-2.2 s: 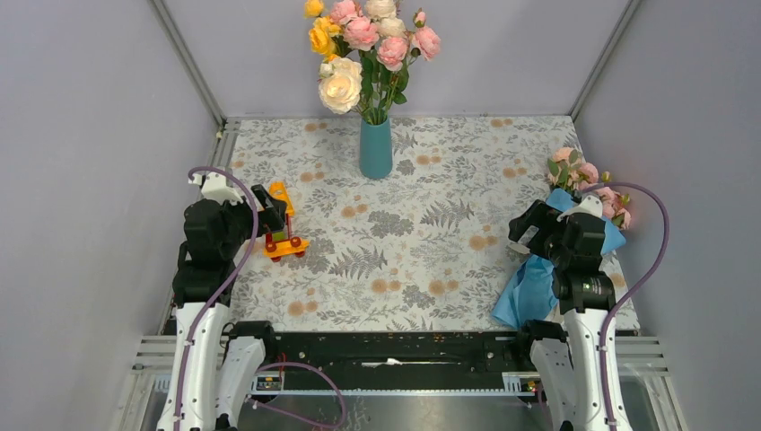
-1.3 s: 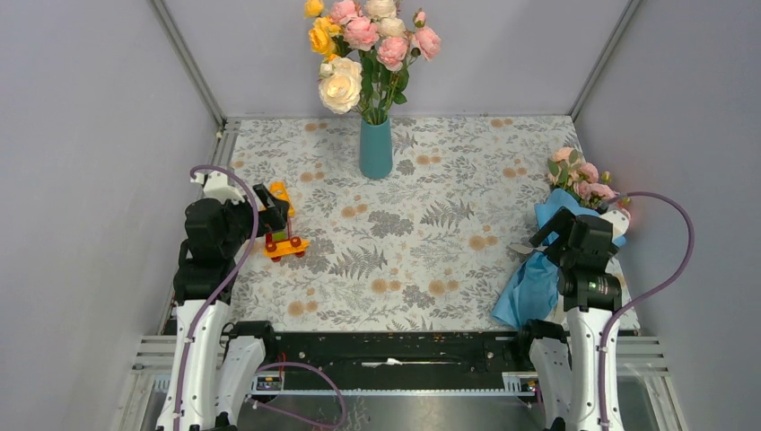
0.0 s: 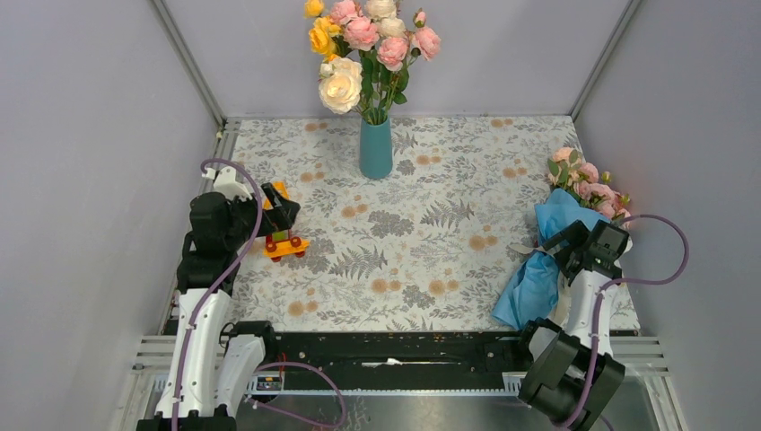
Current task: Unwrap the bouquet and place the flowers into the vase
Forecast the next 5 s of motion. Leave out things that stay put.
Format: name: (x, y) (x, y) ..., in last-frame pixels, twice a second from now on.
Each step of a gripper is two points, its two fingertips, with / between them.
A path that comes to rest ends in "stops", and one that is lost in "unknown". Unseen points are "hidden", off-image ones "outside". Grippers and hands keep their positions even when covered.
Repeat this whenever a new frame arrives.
pink bouquet in blue wrapping paper: (562, 235) (562, 235) (561, 235) (563, 226) (566, 218) (545, 206) (516, 202) (482, 206) (460, 210) stops
cream ribbon: (551, 263) (551, 263) (552, 262) (557, 253) (562, 244) (543, 230) (508, 230) (473, 241) (448, 248) stops
robot's left gripper: (267, 211)/(298, 204) (268, 211)/(299, 204) (268, 211)/(299, 204) (270, 211)/(300, 205) (270, 211)/(301, 205) (271, 212)/(301, 205) (272, 212)/(302, 205) (273, 211)/(302, 205) (274, 212)/(304, 205) (276, 211)/(305, 204) (308, 222)/(336, 223)
robot's right gripper: (547, 246)/(568, 273) (544, 250)/(564, 277) (545, 251)/(560, 268) (558, 251)/(560, 253) (566, 232)/(568, 233) (546, 207)/(547, 209) (509, 202)/(511, 203) (475, 217)/(476, 218) (435, 222)/(444, 227) (431, 214)/(459, 226) (449, 232)/(476, 239)

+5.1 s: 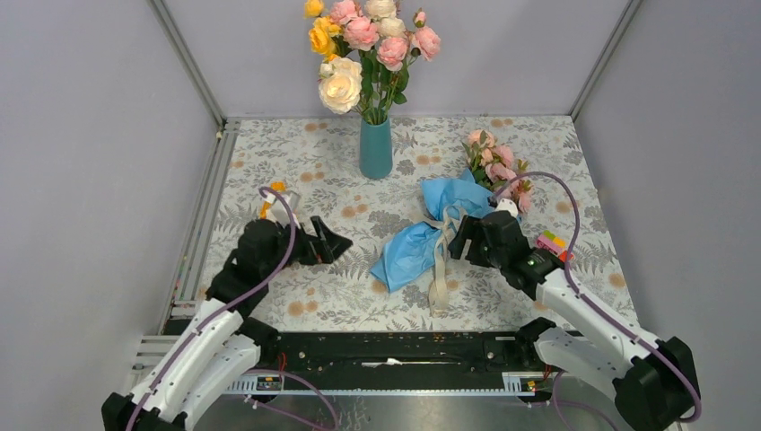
robot's left gripper: (327, 241)/(351, 241) (363, 268)/(383, 265) (378, 266)/(391, 264) (386, 255)/(388, 255) (383, 250)/(386, 250) (358, 250)/(385, 254) (393, 264)/(418, 279) (405, 274)/(430, 290) (424, 269)/(424, 270) (396, 238)/(396, 238) (392, 243)/(392, 243)
robot's right gripper: (450, 246)/(475, 251) (439, 282)/(458, 283) (437, 294)/(452, 296) (437, 298)/(448, 299) (436, 299)/(444, 300) (434, 296)/(434, 296) (429, 270)/(429, 270) (432, 263)/(432, 263) (433, 259)/(438, 260) (458, 236)/(482, 242) (457, 245)/(475, 252)

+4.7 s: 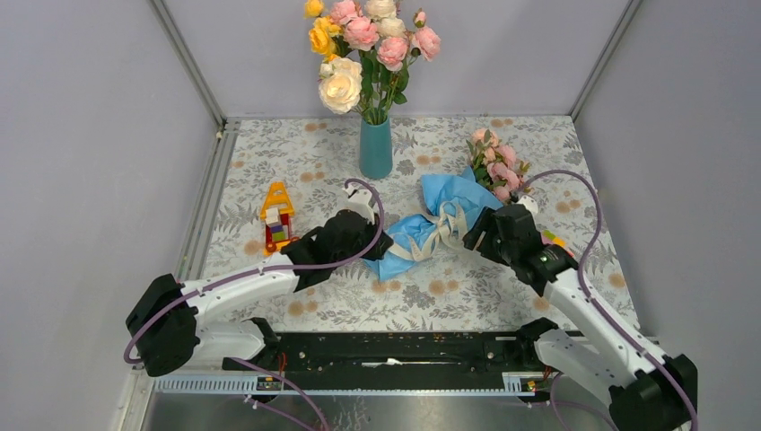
robot's left gripper: (392, 240)/(392, 240) (390, 243)/(390, 243) (389, 245)/(390, 245) (391, 247)/(391, 247) (391, 247)/(391, 247) (391, 247)/(391, 247) (389, 248)/(389, 249) (369, 251)/(394, 256) (337, 221)/(367, 228) (326, 219)/(357, 225) (328, 219)/(358, 225)
robot's right gripper: (465, 237)/(486, 247) (449, 258)/(470, 262) (438, 247)/(456, 245) (443, 245)/(456, 243) (445, 245)/(458, 243) (454, 244)/(455, 244) (452, 242)/(452, 242) (443, 247)/(455, 245) (437, 244)/(447, 241) (440, 237)/(450, 234) (447, 240)/(447, 240)

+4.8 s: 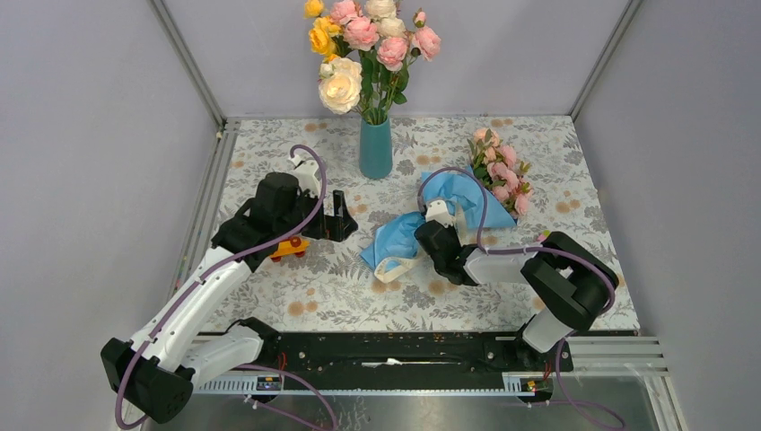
pink bouquet in blue wrapping paper: (453, 205) (453, 206) (455, 211) (460, 215) (465, 220) stops
cream ribbon: (422, 244) (427, 246) (433, 255) (442, 258) (450, 261) (454, 261) (454, 261) (454, 261) (455, 260) (458, 260) (465, 259)
robot's left gripper: (326, 219)/(357, 225) (340, 223)/(367, 229) (376, 223)/(400, 222) (410, 260)/(432, 264) (407, 248)/(432, 260) (435, 236)/(449, 247) (441, 238)/(451, 246) (446, 238)/(452, 243) (452, 237)/(454, 239) (451, 233)/(452, 233) (450, 233)/(450, 233)
robot's right gripper: (446, 237)/(446, 237) (439, 249)/(439, 249) (443, 263)/(443, 263) (461, 259)/(461, 259) (467, 260)/(467, 260) (474, 265)/(474, 265) stops

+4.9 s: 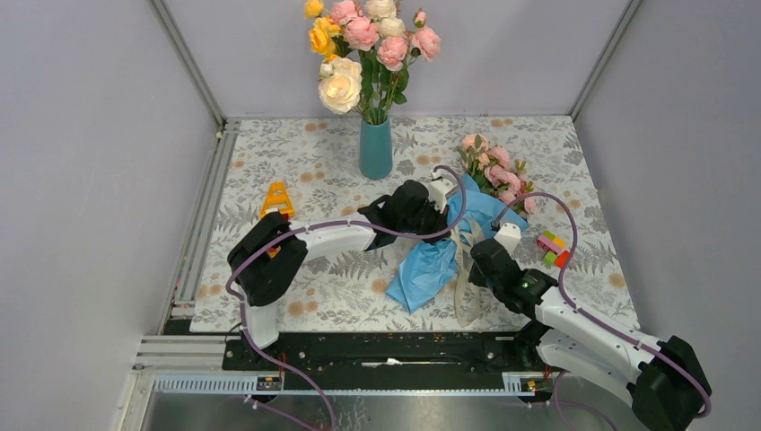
cream ribbon: (465, 260) (466, 258) (467, 255) (470, 250) (469, 247) (466, 244) (463, 242) (461, 240) (458, 238) (454, 236) (450, 234)
robot's left gripper: (450, 233)/(451, 233) (447, 232)/(447, 232) (442, 228)/(442, 228) (432, 225)/(433, 225) (423, 221)/(423, 221) (411, 220)/(411, 220) (398, 216)/(398, 216) (381, 212)/(381, 212) (364, 209)/(365, 209) (351, 205)/(352, 205) (343, 202)/(343, 202)
robot's right gripper: (474, 267)/(474, 267) (479, 264)/(479, 264) (481, 266)/(481, 266) (486, 265)/(486, 265) (491, 265)/(491, 265) (494, 266)/(494, 266) (496, 265)/(496, 265) (499, 264)/(499, 264) (506, 263)/(506, 263) (508, 262)/(508, 262) (519, 255)/(519, 255)

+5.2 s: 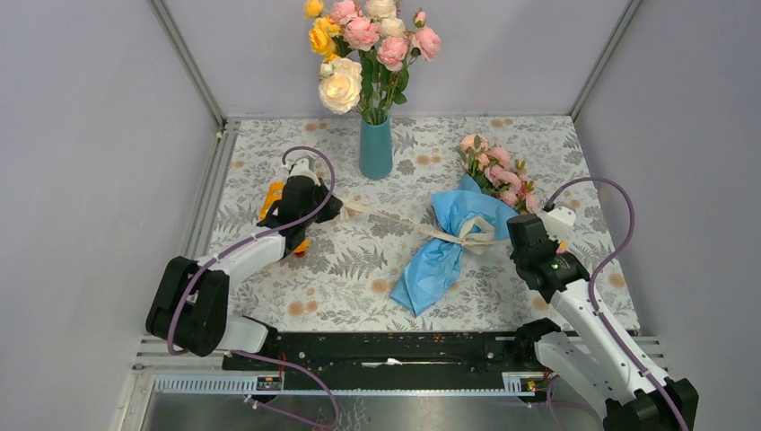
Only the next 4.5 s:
cream ribbon: (448, 232) (445, 231) (441, 230) (437, 229) (433, 230) (432, 229) (434, 230) (432, 234) (421, 235) (431, 241)
robot's left gripper: (340, 202)/(340, 202) (332, 197)/(333, 197) (321, 195)/(321, 195) (307, 194)/(308, 193) (297, 193)/(297, 193) (288, 196)/(288, 195) (281, 193)/(281, 193) (273, 183)/(274, 183) (261, 183)/(261, 183) (252, 197)/(280, 178)
robot's right gripper: (529, 251)/(529, 251) (548, 233)/(548, 233) (562, 226)/(562, 226) (576, 226)/(576, 226) (591, 223)/(591, 223) (608, 215)/(608, 215) (618, 212)/(618, 212) (633, 208)/(633, 208) (633, 221)/(633, 221) (599, 232)/(629, 263)

